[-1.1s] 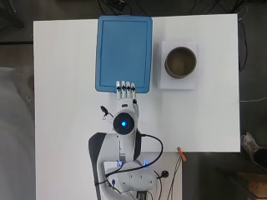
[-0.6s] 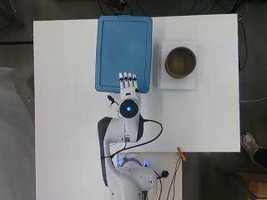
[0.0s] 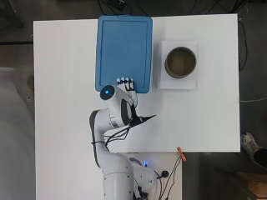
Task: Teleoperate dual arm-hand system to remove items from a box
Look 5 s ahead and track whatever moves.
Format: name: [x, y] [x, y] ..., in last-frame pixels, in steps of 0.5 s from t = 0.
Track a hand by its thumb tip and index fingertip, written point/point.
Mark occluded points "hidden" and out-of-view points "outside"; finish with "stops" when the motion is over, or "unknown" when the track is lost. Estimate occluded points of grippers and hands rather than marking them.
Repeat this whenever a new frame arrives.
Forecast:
blue plastic lid: [124, 54] [124, 54] [125, 40] [128, 16] [131, 12] stops
small red object: hidden hidden hidden [118, 62] hidden [120, 50] hidden hidden hidden [168, 59] [178, 61]
white five-fingered robot hand: [116, 94]/[118, 79] [113, 92]/[116, 78] [114, 86]/[113, 74] [113, 75]/[112, 60] [115, 61]/[116, 47] [117, 57]/[122, 48] [114, 58]/[119, 52] [117, 61]/[121, 55] [134, 63]/[138, 55] [161, 64]/[164, 54] [177, 66]/[181, 55]

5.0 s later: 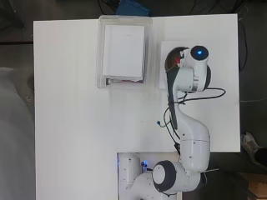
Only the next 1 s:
white five-fingered robot hand: [177, 66]/[181, 55] [164, 60]/[186, 32] [147, 69]/[166, 44]

